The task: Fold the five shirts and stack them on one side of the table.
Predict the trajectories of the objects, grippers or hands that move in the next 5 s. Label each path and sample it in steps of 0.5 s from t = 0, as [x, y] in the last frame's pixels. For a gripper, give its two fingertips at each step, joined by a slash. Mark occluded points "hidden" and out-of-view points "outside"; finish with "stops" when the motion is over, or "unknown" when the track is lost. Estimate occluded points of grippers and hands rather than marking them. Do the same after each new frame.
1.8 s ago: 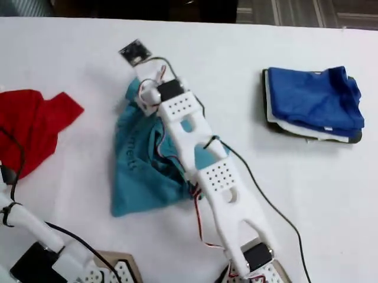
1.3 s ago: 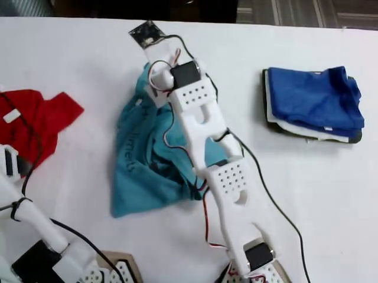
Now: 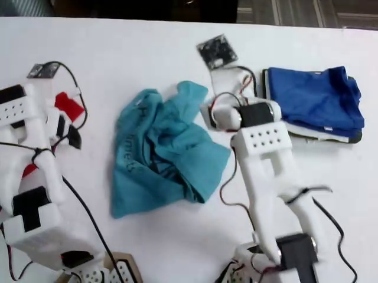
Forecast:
teal printed T-shirt: [164, 154] [164, 154] [164, 154] [164, 154] [170, 148] [177, 145] [180, 155] [188, 164] [194, 171] [194, 173] [191, 173]
left gripper: [57, 153]/[80, 148] [53, 155]/[75, 149] [49, 156]/[71, 150] [46, 157]/[68, 150] [49, 155]/[71, 149] [59, 146]/[83, 143] [88, 139]/[114, 139] [140, 141]/[163, 146] [167, 151]/[180, 157] [150, 176]/[156, 179] [125, 180]/[134, 183]
right gripper: [207, 122]/[226, 118] [200, 116]/[215, 113] [194, 109]/[203, 107] [198, 105]/[204, 104] [215, 82]/[222, 82] [227, 69]/[234, 68] [243, 119]/[250, 118] [268, 171]/[274, 172] [281, 195]/[287, 197] [278, 192]/[284, 194] [269, 188]/[275, 190]

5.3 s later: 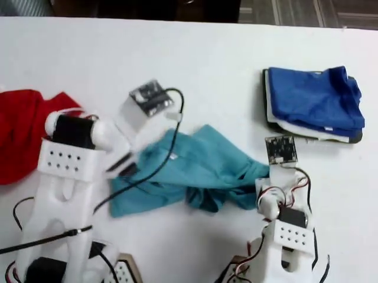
teal printed T-shirt: [190, 173] [190, 173] [189, 173] [189, 173] [189, 173] [188, 172] [188, 169] [184, 154] [190, 121] [200, 98] [203, 82]
left gripper: [112, 173]/[123, 176] [148, 144]/[169, 150] [162, 160]/[177, 166] [163, 153]/[171, 157] [157, 151]/[169, 157] [152, 145]/[166, 151] [152, 132]/[160, 136] [137, 108]/[142, 110] [118, 71]/[124, 72] [100, 26]/[108, 27] [79, 6]/[89, 6]
right gripper: [264, 187]/[270, 189] [264, 187]/[270, 189] [264, 187]/[270, 189] [264, 187]/[270, 189] [264, 187]/[270, 189] [265, 184]/[271, 185] [266, 178]/[272, 179] [277, 129]/[283, 130] [292, 58]/[300, 59] [307, 8]/[316, 9] [324, 0]/[334, 1]

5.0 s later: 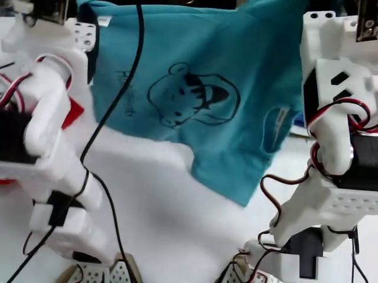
teal printed T-shirt: [203, 82] [223, 91] [216, 103] [221, 129] [210, 134] [188, 125] [185, 125] [185, 139] [185, 144] [185, 151] [185, 160]
left gripper: [79, 6]/[89, 6] [78, 58]/[88, 57] [28, 79]/[44, 82] [21, 91]/[36, 94] [44, 85]/[56, 87] [87, 67]/[94, 68] [97, 65]/[103, 65] [108, 91]/[114, 92] [108, 101]/[114, 102] [108, 115]/[113, 116] [101, 147]/[107, 150]
right gripper: [324, 0]/[334, 1] [333, 1]/[346, 2] [335, 21]/[356, 28] [357, 51]/[371, 55] [322, 52]/[332, 53] [247, 31]/[255, 30] [240, 38]/[247, 37] [232, 74]/[239, 74] [235, 86]/[241, 86] [241, 100]/[247, 100] [242, 141]/[248, 139]

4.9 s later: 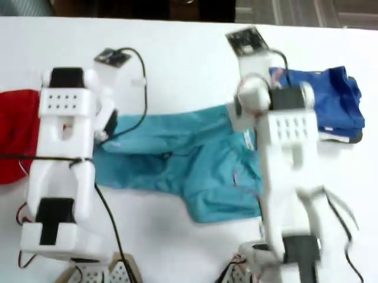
teal printed T-shirt: [185, 159] [185, 163] [185, 166] [185, 167] [184, 167] [185, 161] [186, 156] [186, 153] stops
left gripper: [100, 141]/[106, 144] [105, 170]/[110, 172] [104, 178]/[109, 181] [101, 176]/[111, 180] [98, 157]/[116, 163] [98, 142]/[111, 146] [97, 127]/[105, 129] [98, 125]/[106, 126] [104, 142]/[114, 145] [109, 159]/[122, 163] [103, 164]/[117, 168]
right gripper: [239, 127]/[246, 125] [251, 196]/[257, 194] [250, 203]/[256, 201] [250, 207]/[260, 201] [253, 198]/[269, 189] [246, 167]/[259, 161] [240, 136]/[249, 133] [236, 115]/[245, 113] [238, 110]/[251, 107] [239, 104]/[256, 100] [240, 118]/[257, 113]

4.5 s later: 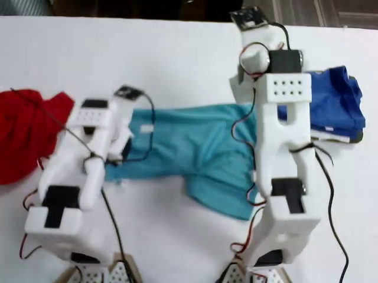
left gripper: [109, 159]/[122, 163] [103, 164]/[117, 168] [96, 169]/[112, 173] [95, 169]/[107, 172] [96, 168]/[102, 170] [92, 164]/[97, 166] [86, 170]/[110, 174] [93, 145]/[109, 147] [100, 119]/[108, 121] [99, 124]/[106, 126] [96, 136]/[105, 139]
right gripper: [239, 104]/[256, 100] [240, 118]/[257, 113] [240, 132]/[257, 127] [240, 143]/[256, 137] [239, 153]/[255, 147] [239, 154]/[255, 148] [239, 154]/[255, 148] [238, 159]/[254, 153] [238, 165]/[254, 159] [232, 165]/[248, 159] [226, 165]/[241, 158]

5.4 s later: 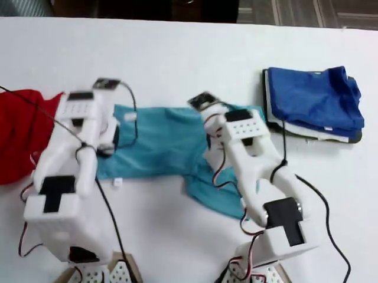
left gripper: [100, 155]/[108, 157] [103, 166]/[110, 168] stops
right gripper: [213, 170]/[229, 161] [212, 166]/[228, 157] [217, 170]/[233, 161] [198, 199]/[213, 186] [233, 187]/[248, 177] [228, 213]/[242, 200] [229, 213]/[244, 202] [248, 187]/[263, 180] [245, 187]/[260, 180] [250, 185]/[265, 179] [270, 176]/[286, 173]

